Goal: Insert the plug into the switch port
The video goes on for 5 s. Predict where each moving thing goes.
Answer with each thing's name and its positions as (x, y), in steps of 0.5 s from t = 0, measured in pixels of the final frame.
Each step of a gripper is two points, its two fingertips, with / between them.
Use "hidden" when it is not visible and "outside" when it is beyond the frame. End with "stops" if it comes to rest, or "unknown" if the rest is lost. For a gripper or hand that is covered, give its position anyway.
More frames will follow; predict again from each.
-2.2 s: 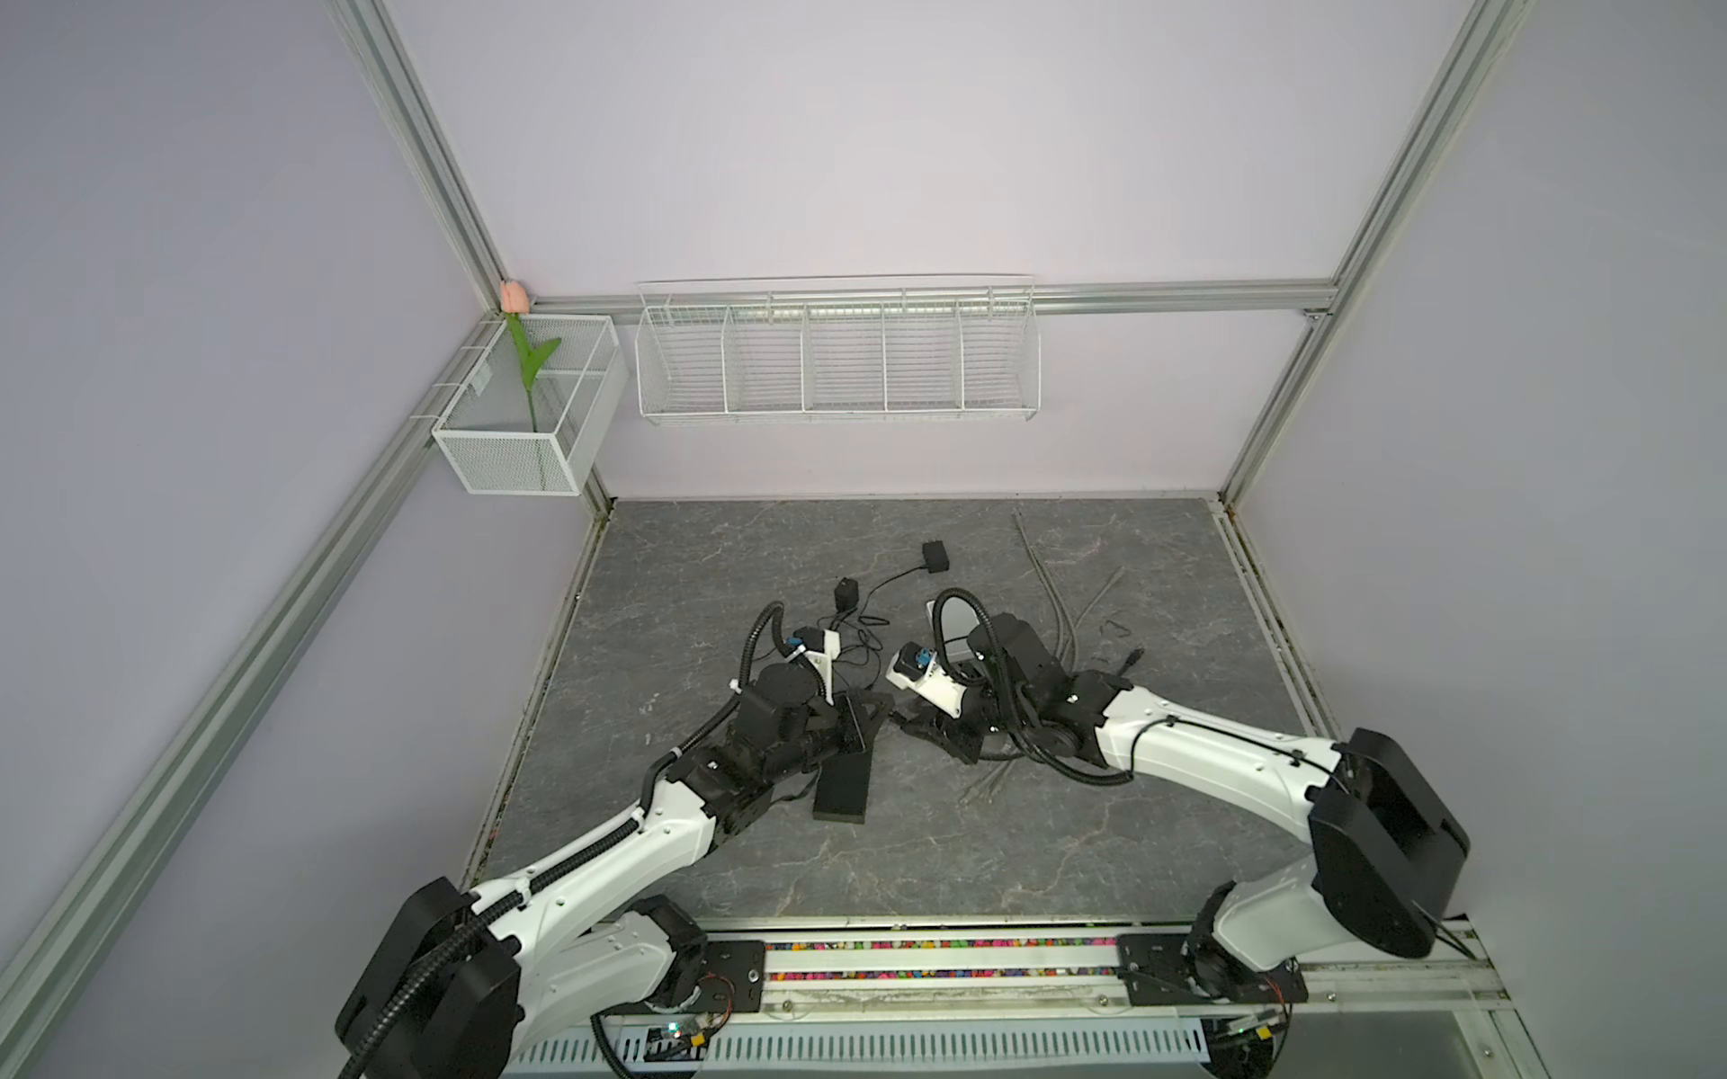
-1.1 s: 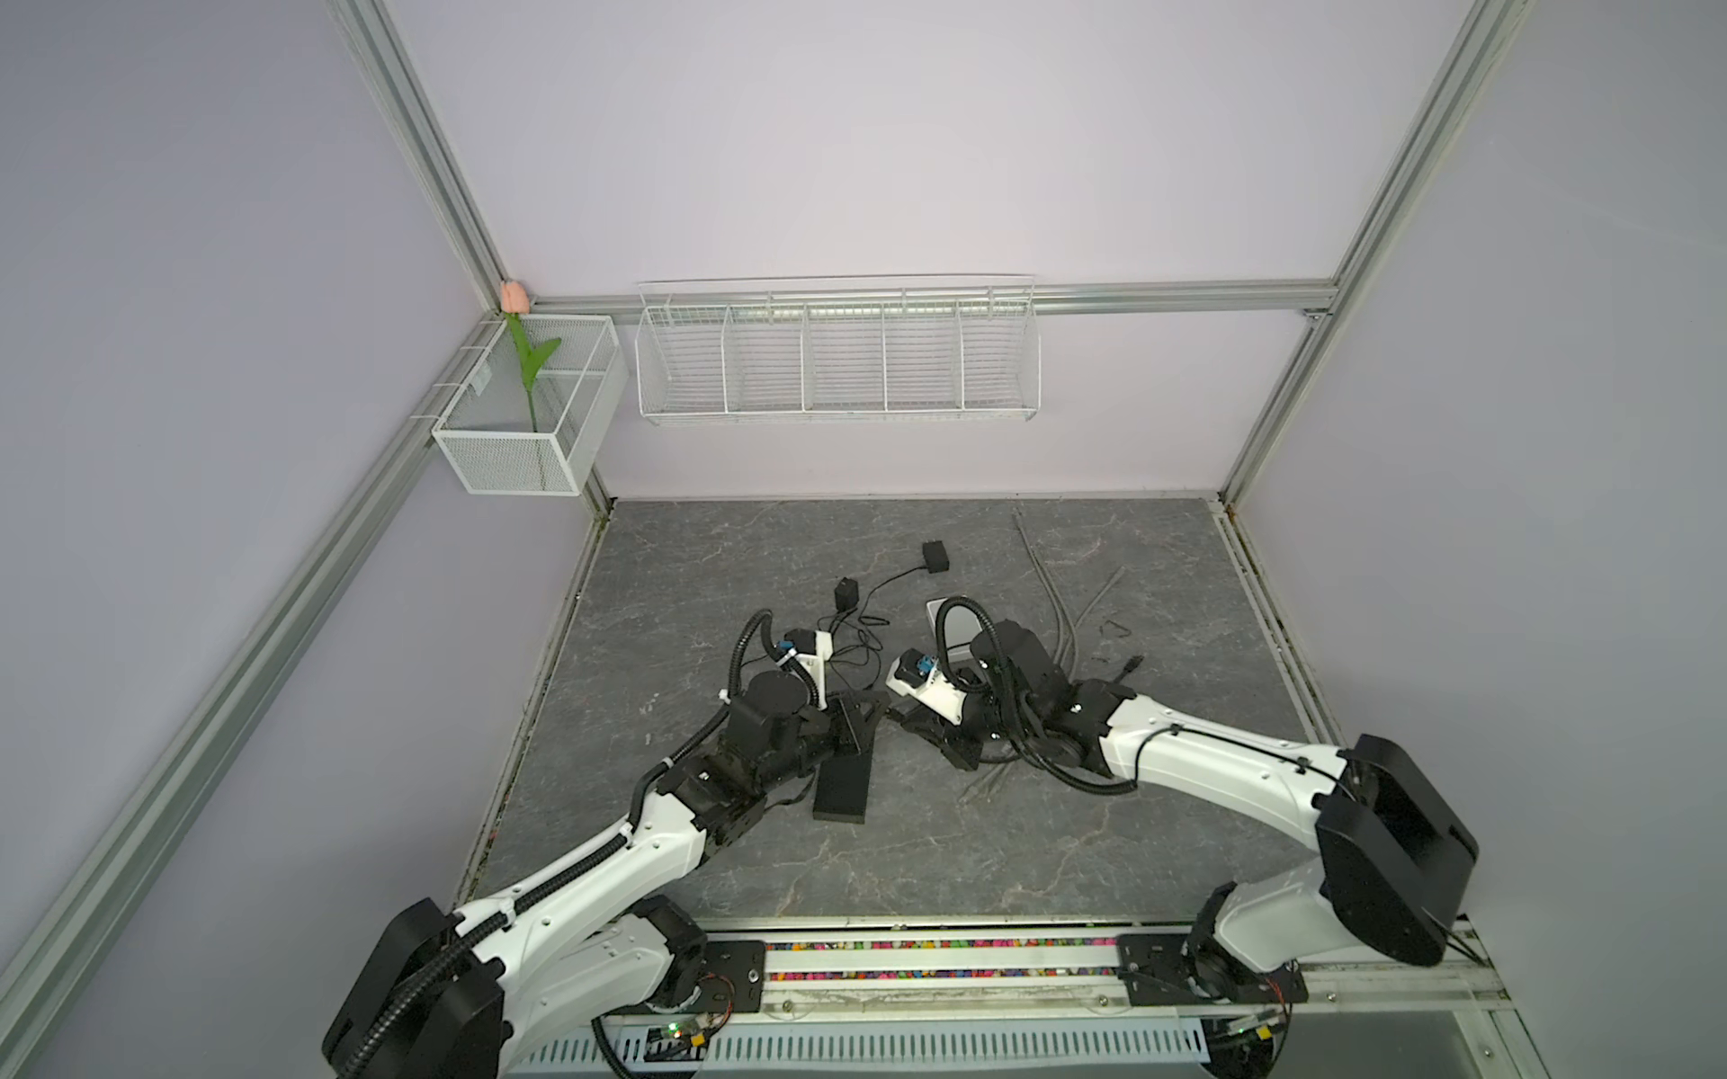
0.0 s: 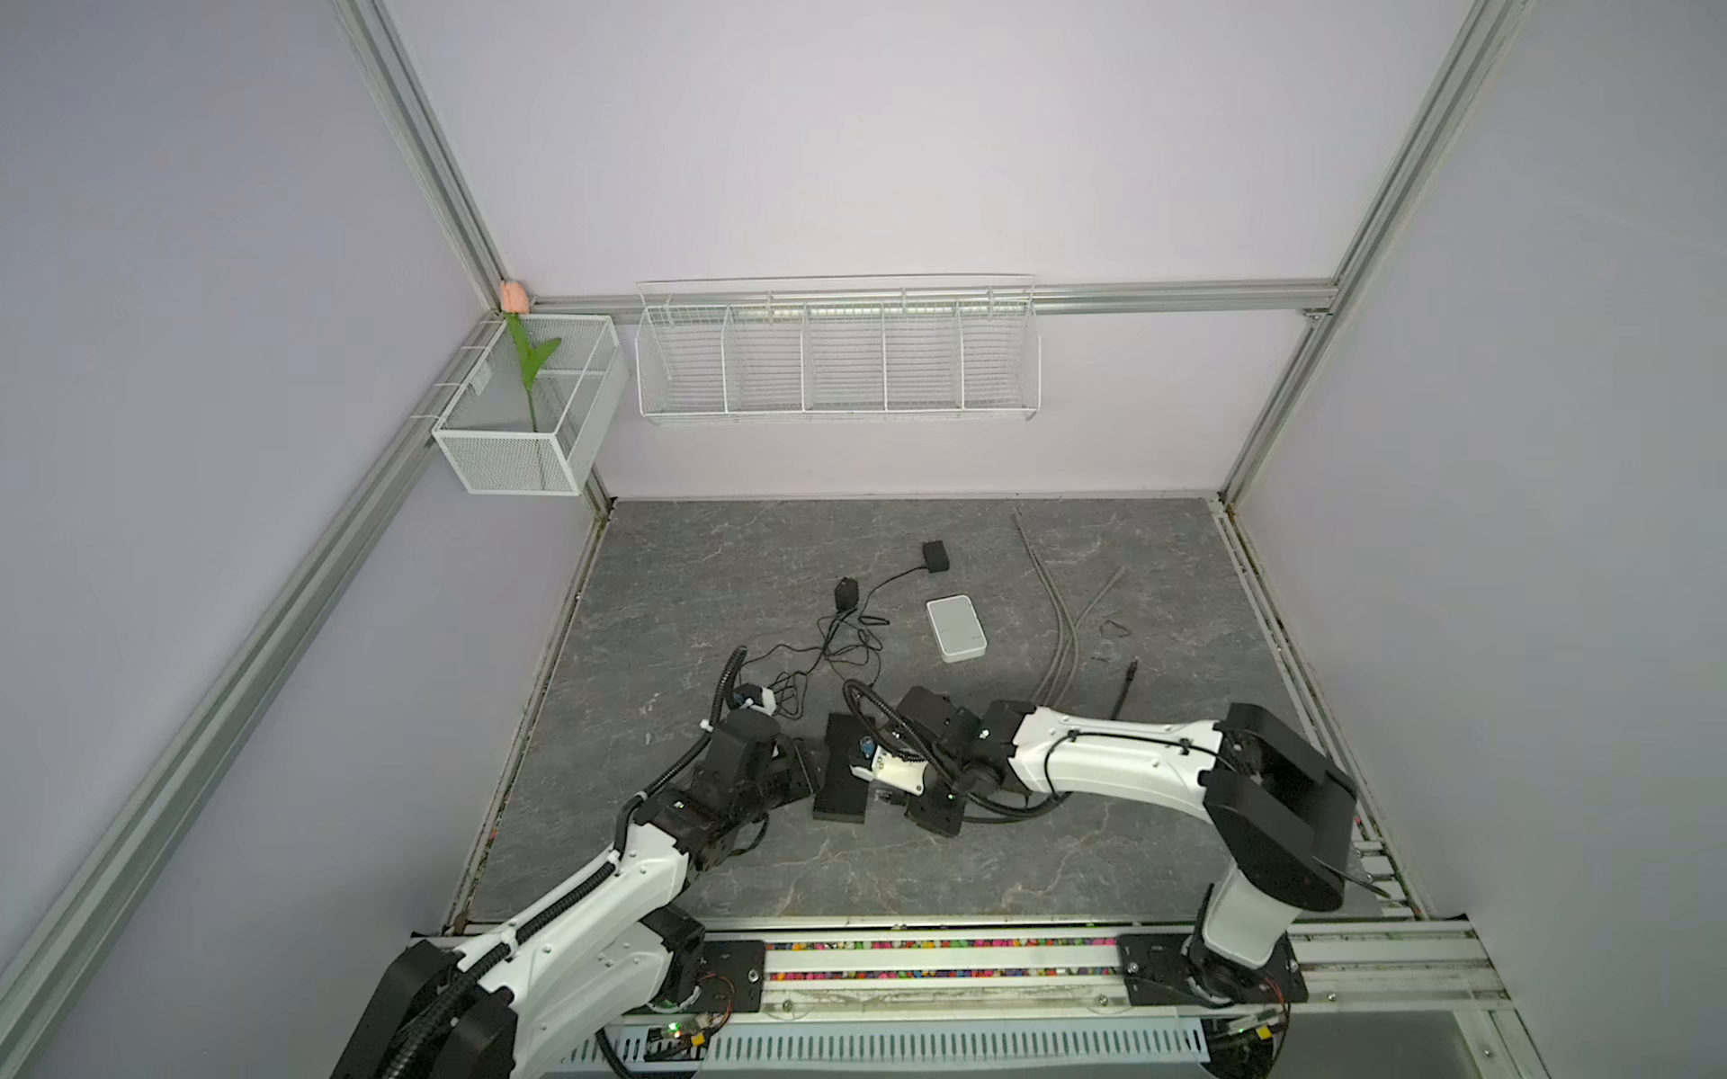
black ethernet cable: (1042, 798) (1034, 805) (1031, 807) (1028, 809) (1021, 813) stops
right gripper: (909, 815)/(917, 807) (897, 823)/(905, 815) (891, 823)/(899, 815) (885, 827)/(893, 819) (877, 834)/(886, 825) (872, 834)/(880, 825) (871, 833)/(879, 825) (866, 831)/(874, 823) (863, 828)/(871, 820) (862, 820)/(872, 811) (866, 790)/(885, 777)

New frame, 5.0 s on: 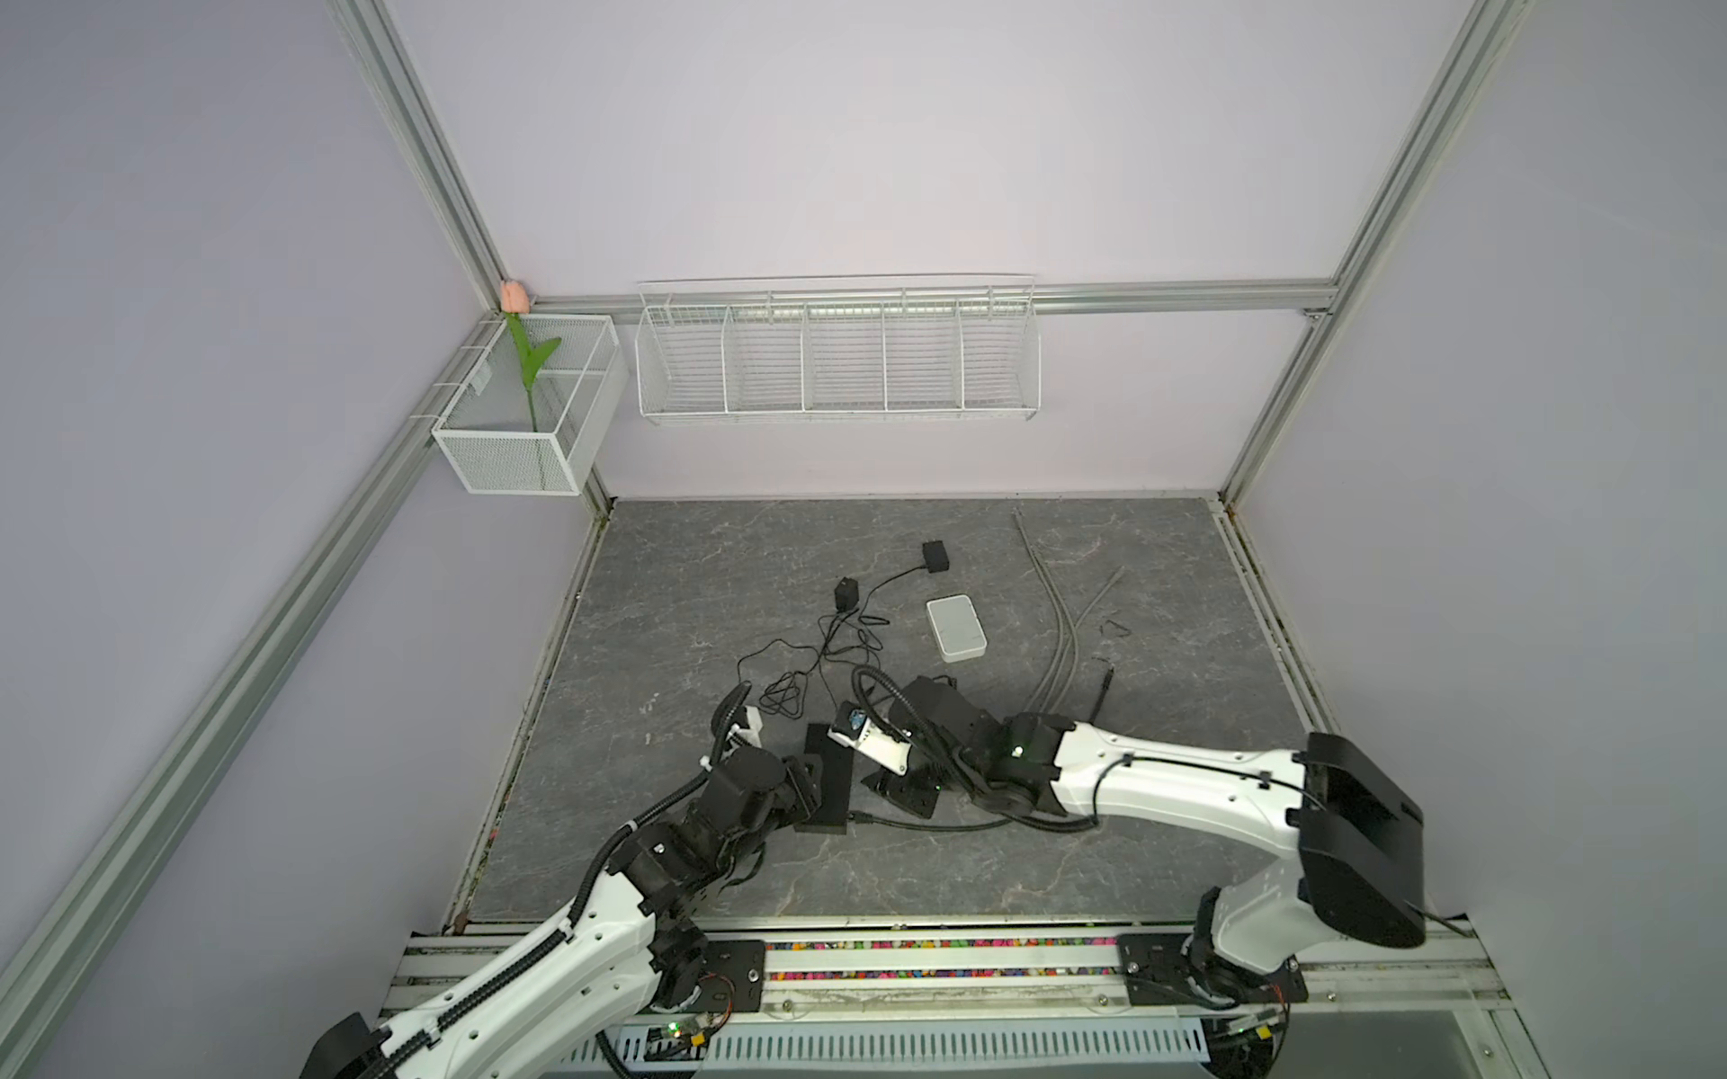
left gripper: (815, 769)/(815, 807) (888, 723)/(880, 758) (944, 705)/(932, 739) (986, 715)/(969, 746) (1002, 739)/(983, 766) (1003, 763)/(982, 786) (1003, 776)/(981, 795) (999, 784)/(980, 799) (984, 787)/(973, 795) (941, 764)/(929, 773) (855, 769)/(839, 782)
right gripper: (866, 790)/(885, 777) (958, 758)/(985, 747) (1012, 750)/(1037, 746) (1051, 737)/(1071, 752) (1060, 729)/(1076, 757) (1055, 727)/(1072, 758) (1052, 724)/(1071, 757) (1053, 722)/(1071, 755) (1052, 721)/(1069, 755) (1032, 731)/(1052, 756) (982, 761)/(1006, 774)

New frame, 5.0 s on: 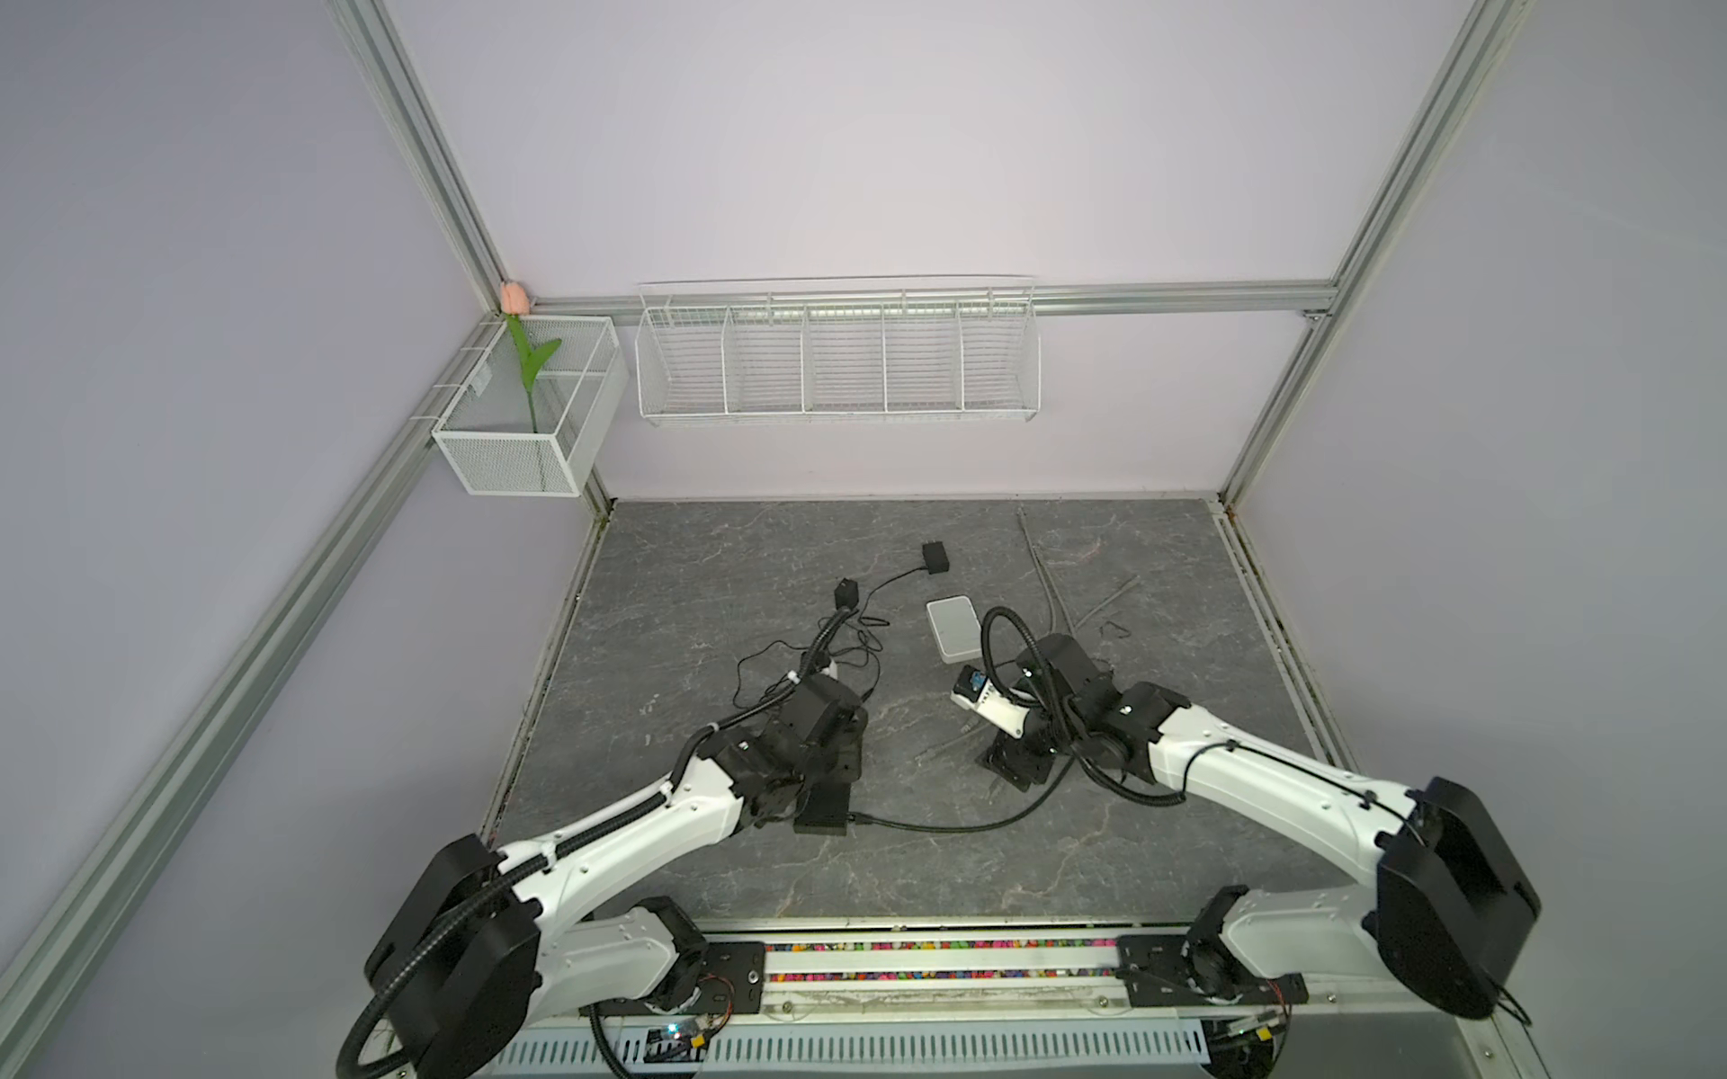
left gripper: (855, 769)/(839, 782) (824, 753)/(815, 782) stops
right gripper: (982, 761)/(1006, 774) (959, 755)/(988, 766) (942, 753)/(969, 758) (936, 753)/(958, 758) (931, 753)/(947, 758) (919, 774)/(934, 779) (904, 792)/(918, 798) (886, 798)/(899, 803) stops

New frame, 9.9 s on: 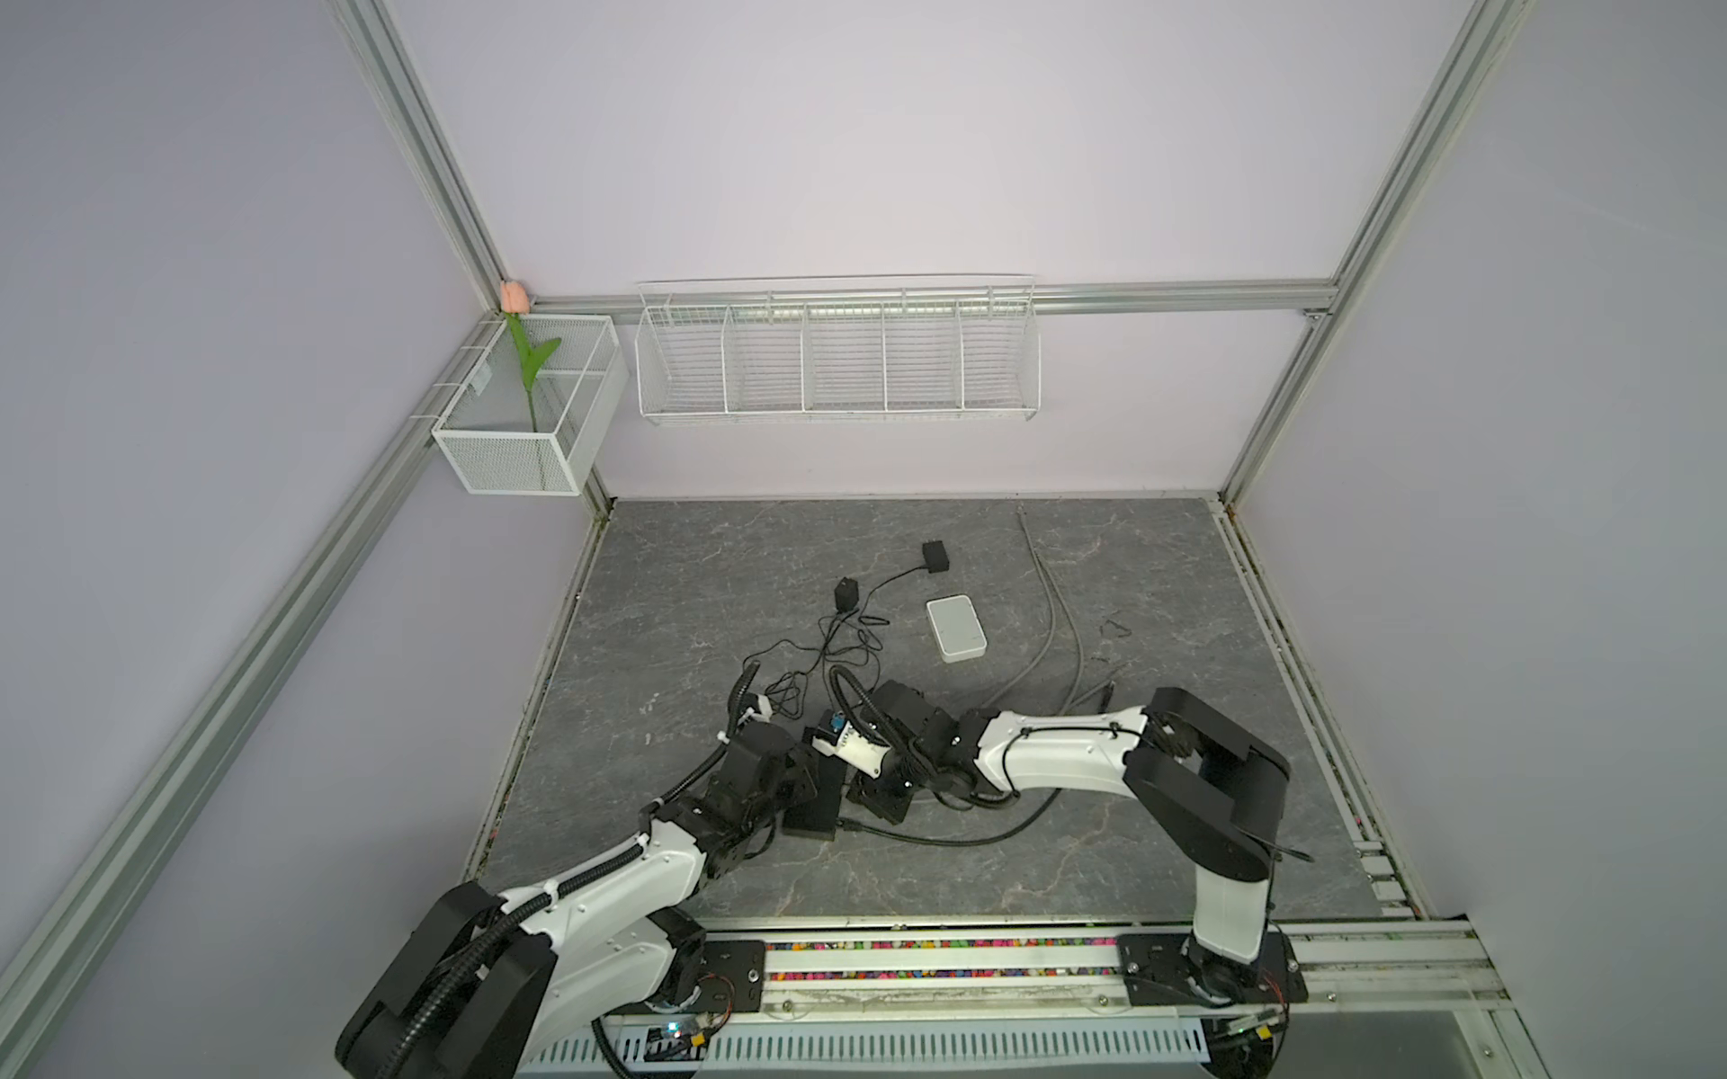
black network switch: (815, 785) (826, 796) (826, 796) (826, 796) (826, 796) (745, 788) stops
black ethernet cable: (1001, 831) (1009, 834) (1009, 834) (1009, 834) (1009, 834) (953, 812) stops
gray ethernet cable: (1012, 691) (1015, 696) (1020, 715) (1020, 715) (1020, 715) (985, 712) stops
left gripper: (812, 771)/(807, 801) (815, 753)/(810, 785) (835, 747)/(832, 782) (909, 758)/(901, 796) (904, 777)/(877, 807) (823, 731)/(796, 761) (872, 686)/(854, 713) (899, 677)/(876, 697) (913, 671)/(897, 685) (920, 645)/(914, 661) (931, 646)/(925, 661)
right gripper: (847, 793)/(861, 798) (896, 750)/(917, 742) (976, 684)/(995, 678) (971, 693)/(990, 685) (971, 691)/(990, 682) (974, 691)/(993, 682) (980, 682)/(997, 691) (1002, 670)/(1017, 699) (1023, 667)/(1038, 706) (1005, 679)/(1028, 720) (974, 675)/(998, 708)

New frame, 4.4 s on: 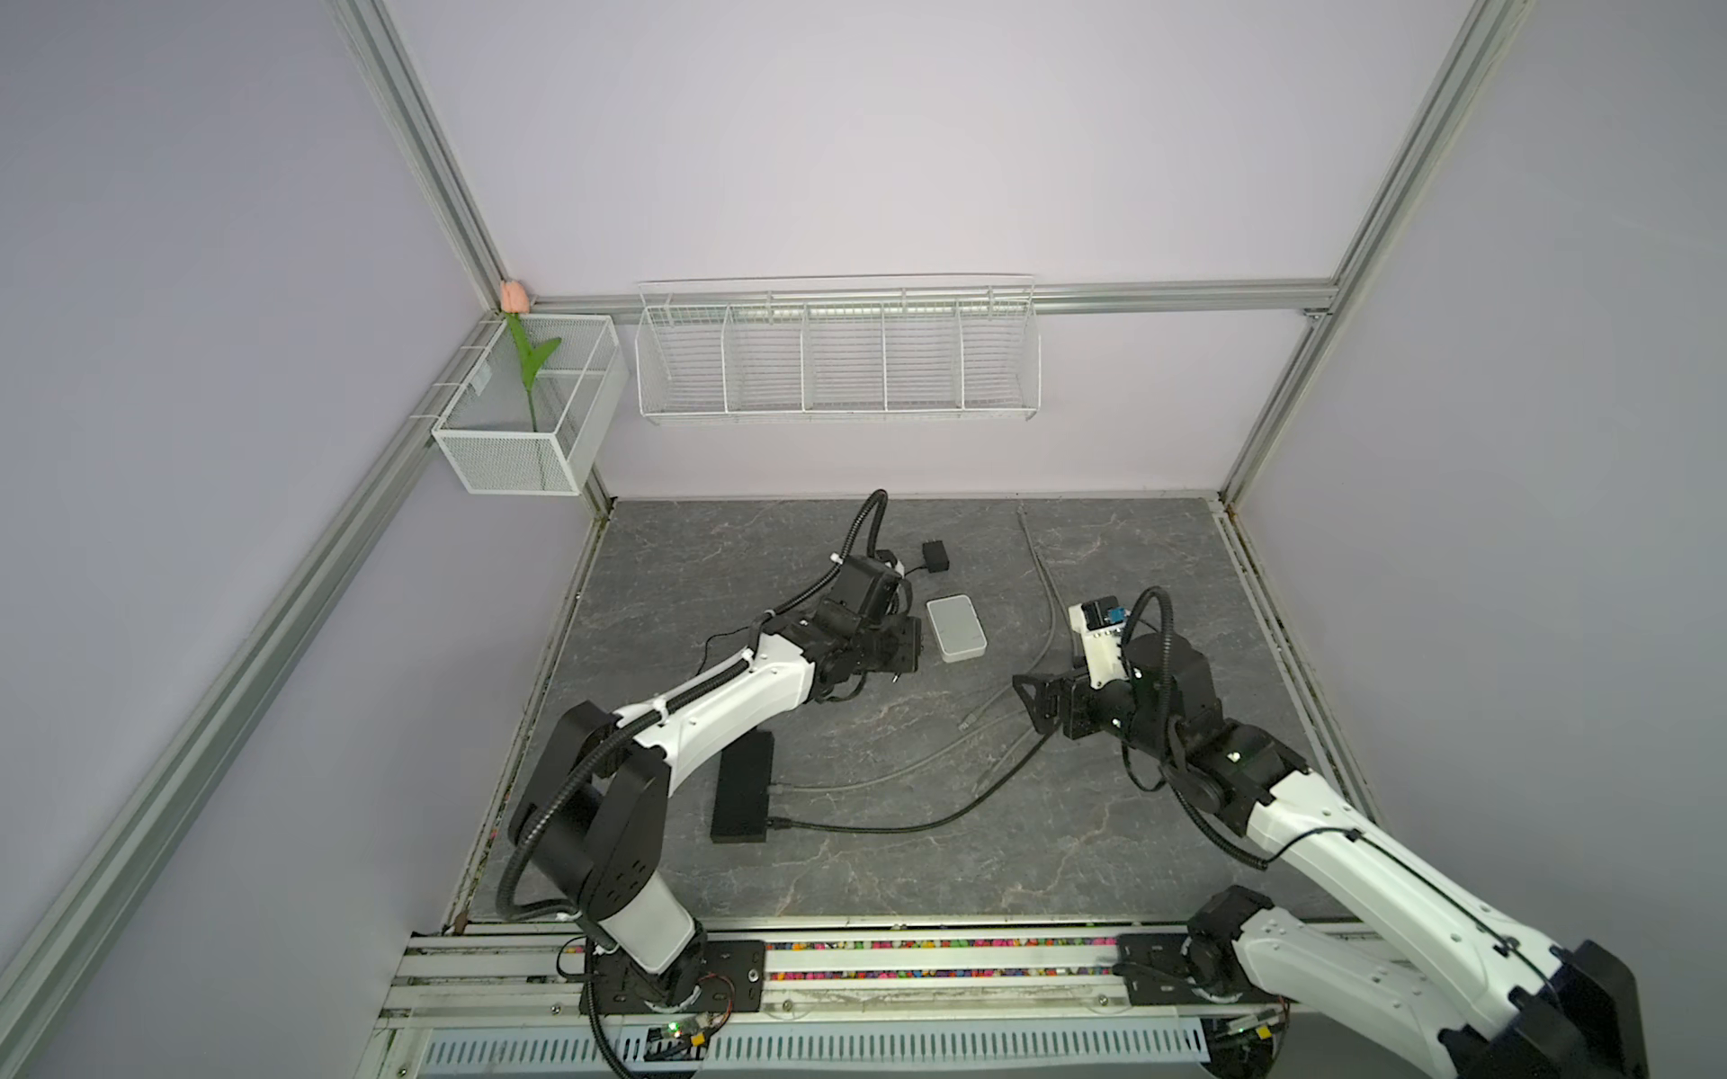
left gripper: (917, 645)/(912, 661) (928, 646)/(923, 661) (940, 647)/(934, 661) (946, 645)/(941, 657) (949, 640)/(942, 660) (935, 633)/(918, 676) (942, 658)/(926, 700) (967, 651)/(954, 687) (991, 629)/(969, 655) (993, 628)/(954, 642) (979, 628)/(935, 639)
right gripper: (1012, 680)/(1033, 723) (980, 676)/(1004, 711) (948, 672)/(975, 698) (940, 665)/(958, 683) (939, 664)/(949, 673) (943, 571)/(949, 579) (984, 548)/(989, 557) (1032, 554)/(1036, 568) (1059, 562)/(1062, 578) stops

